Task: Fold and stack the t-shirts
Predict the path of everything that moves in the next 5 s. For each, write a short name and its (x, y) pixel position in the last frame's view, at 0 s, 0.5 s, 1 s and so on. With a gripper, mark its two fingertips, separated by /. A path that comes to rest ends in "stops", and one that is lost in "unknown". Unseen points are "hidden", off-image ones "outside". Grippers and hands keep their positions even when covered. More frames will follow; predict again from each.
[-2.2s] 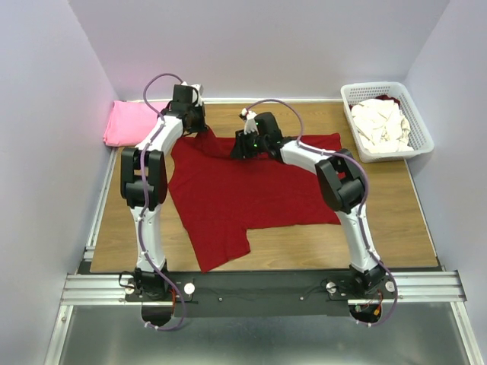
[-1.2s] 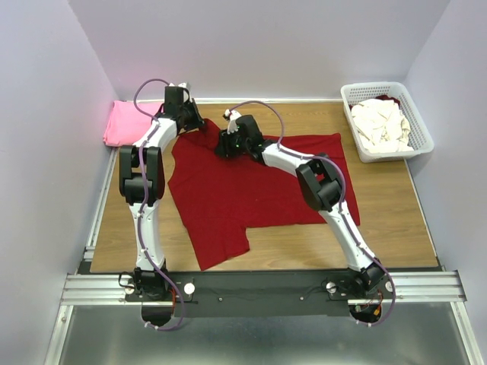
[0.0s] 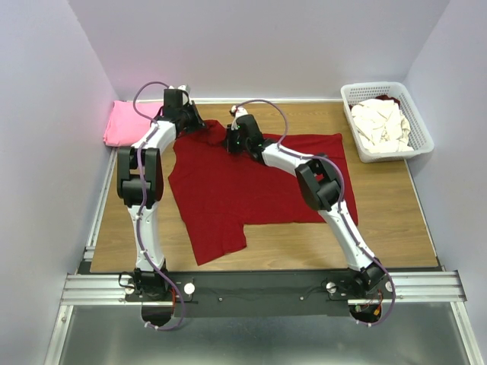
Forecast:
dark red t-shirt: (255, 186) (255, 186) (255, 186) (257, 189) (262, 203) (263, 216) stops
robot's left gripper: (205, 125)/(205, 125) (200, 127)/(203, 126) (183, 159)/(195, 158) (196, 196)/(207, 197) (202, 228)/(214, 228) (187, 185)/(200, 180) (182, 177)/(194, 174) (183, 181)/(195, 179) (183, 181)/(195, 179) (183, 183)/(195, 181) (179, 178)/(191, 175)
robot's right gripper: (222, 145)/(222, 145) (225, 140)/(227, 140) (261, 175)/(276, 172) (278, 201)/(294, 199) (289, 222)/(306, 221) (272, 191)/(283, 189) (218, 174)/(222, 172) (215, 169)/(220, 167) (222, 164)/(222, 164) (218, 159)/(218, 159) (226, 183)/(226, 183)

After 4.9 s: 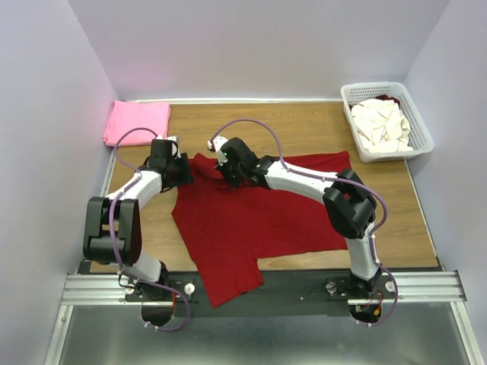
robot's left gripper: (180, 181)/(192, 179) (182, 163)/(195, 161) (190, 159)/(202, 157) (195, 172)/(205, 169) (198, 173)/(207, 171) (202, 182)/(203, 182) (203, 178)/(203, 178) (202, 183)/(202, 183) (202, 185)/(202, 185) (202, 184)/(202, 184) (198, 190)/(198, 190)
robot's right gripper: (225, 180)/(225, 180) (226, 183)/(226, 183) (225, 183)/(225, 183) (225, 184)/(225, 184) (226, 184)/(226, 184) (227, 184)/(228, 183) (238, 173)/(249, 172) (234, 189)/(241, 190) (230, 194)/(236, 196) (230, 195)/(232, 196) (233, 195)/(233, 195)

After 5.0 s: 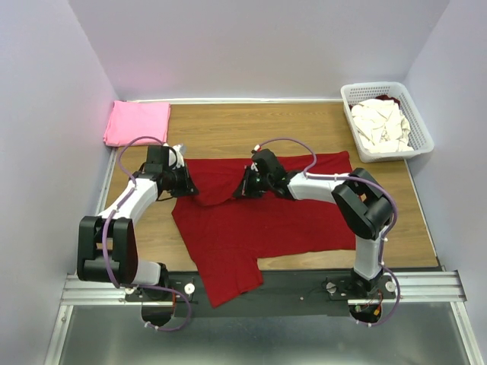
robot's left gripper: (198, 192)/(198, 192) (198, 202)/(198, 202) (196, 203)/(196, 203) (195, 197)/(195, 197) (190, 208)/(199, 206) (192, 209)/(202, 207) (202, 211)/(206, 210) (205, 211)/(206, 211) (203, 210)/(208, 208) (198, 211)/(209, 208) (195, 199)/(203, 197)
robot's right gripper: (234, 196)/(234, 196) (243, 206)/(243, 206) (241, 202)/(241, 202) (240, 200)/(240, 200) (239, 200)/(244, 200) (239, 206)/(245, 206) (238, 207)/(244, 207) (238, 206)/(239, 206) (239, 204)/(239, 204) (244, 206)/(244, 206) (251, 197)/(257, 197)

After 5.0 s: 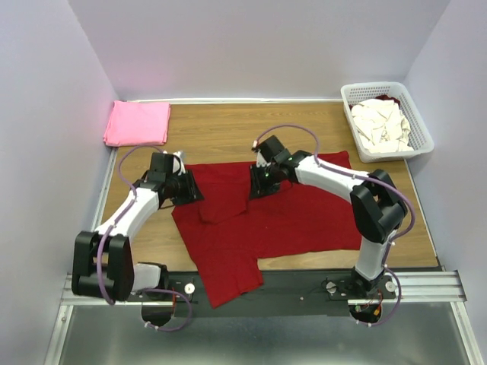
dark red t-shirt: (263, 218) (263, 218) (259, 216) (258, 215) (258, 215) (258, 215) (257, 215) (257, 215) (253, 214) (255, 209) (258, 197)
robot's left gripper: (195, 199)/(203, 197) (188, 173)/(192, 172) (178, 172)/(183, 170) (178, 172)/(183, 170) (178, 171)/(183, 170) (178, 171)/(183, 170) (177, 171)/(182, 170) (176, 171)/(182, 170) (172, 167)/(181, 164) (174, 167)/(179, 166) (177, 156)/(181, 155)
robot's right gripper: (251, 197)/(257, 197) (304, 165)/(310, 166) (334, 171)/(340, 175) (341, 165)/(346, 170) (340, 169)/(345, 174) (342, 172)/(342, 172) (351, 166)/(351, 166) (349, 174)/(349, 174) (340, 159)/(346, 164) (300, 159)/(307, 162) (303, 144)/(310, 148)

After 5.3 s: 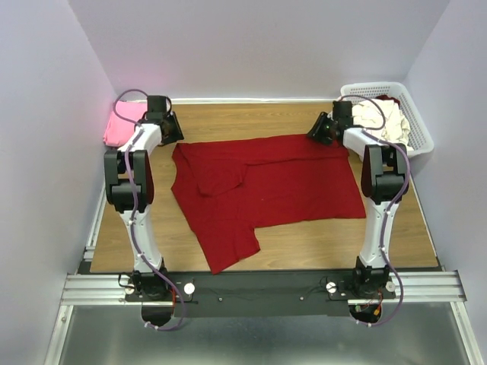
robot's left gripper: (175, 140)/(181, 138) (151, 134)/(170, 130) (159, 174)/(181, 168) (180, 208)/(199, 201) (183, 222)/(196, 216) (186, 224)/(195, 220) (190, 217)/(190, 217) (192, 204)/(192, 204) (192, 202)/(192, 202) (191, 201)/(191, 201) (187, 204)/(187, 204)
robot's right gripper: (306, 136)/(313, 140) (312, 141)/(321, 144) (319, 173)/(335, 179) (317, 183)/(336, 190) (311, 188)/(331, 193) (308, 190)/(329, 193) (315, 190)/(338, 195) (346, 199)/(364, 209) (358, 213)/(368, 220) (359, 216)/(365, 221) (365, 219)/(365, 219)

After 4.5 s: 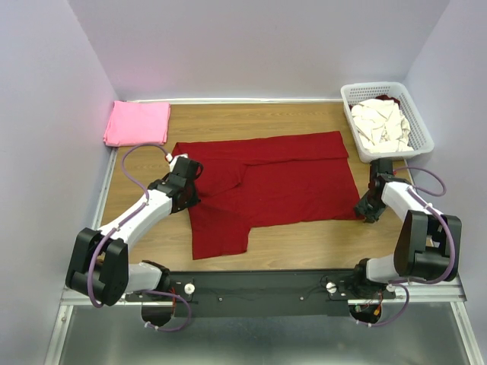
dark red t-shirt: (261, 189) (261, 189) (260, 182) (258, 177) (256, 173) (256, 173) (256, 173) (256, 173) (256, 172) (259, 168) (261, 167)
robot's left gripper: (191, 201)/(191, 201) (187, 204)/(187, 204) (182, 205)/(182, 205) (180, 191)/(180, 191) (180, 183)/(180, 183) (173, 181)/(186, 178) (175, 187)/(195, 183) (191, 219)/(208, 218) (201, 215)/(201, 215) (206, 144)/(206, 144) (212, 132)/(212, 132)
robot's right gripper: (359, 216)/(365, 221) (366, 218)/(366, 218) (370, 191)/(370, 191) (361, 180)/(361, 180) (355, 169)/(355, 169) (352, 170)/(357, 172) (337, 159)/(357, 166) (331, 171)/(351, 177) (328, 171)/(348, 177) (316, 169)/(334, 175) (311, 170)/(328, 176)

